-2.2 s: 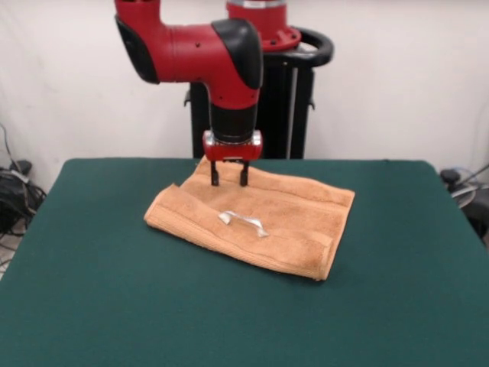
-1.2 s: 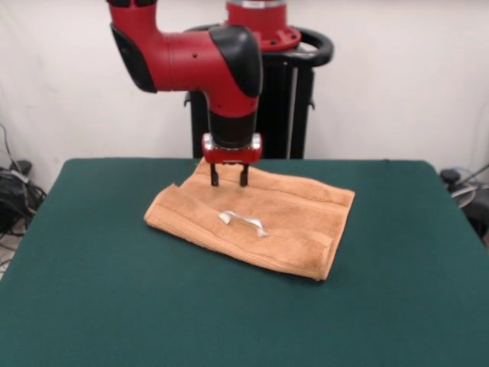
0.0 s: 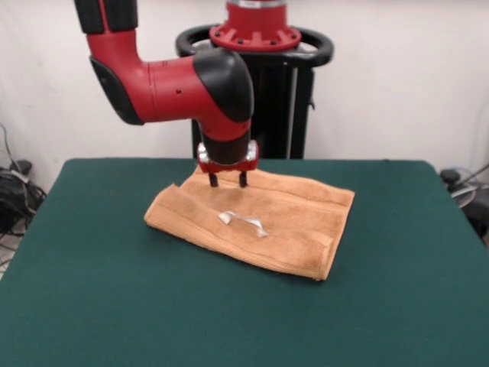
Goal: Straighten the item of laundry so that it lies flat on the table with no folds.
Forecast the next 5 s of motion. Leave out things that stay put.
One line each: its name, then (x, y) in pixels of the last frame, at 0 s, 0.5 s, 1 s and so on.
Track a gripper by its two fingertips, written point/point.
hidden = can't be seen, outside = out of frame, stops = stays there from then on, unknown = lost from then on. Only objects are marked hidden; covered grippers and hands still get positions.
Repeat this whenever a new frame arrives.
robot gripper: (215, 186)/(243, 187) (211, 188)/(240, 187) (193, 196)/(224, 200) (185, 205)/(216, 209) (186, 211)/(218, 214) (186, 212)/(218, 215) (186, 214)/(219, 216) stops

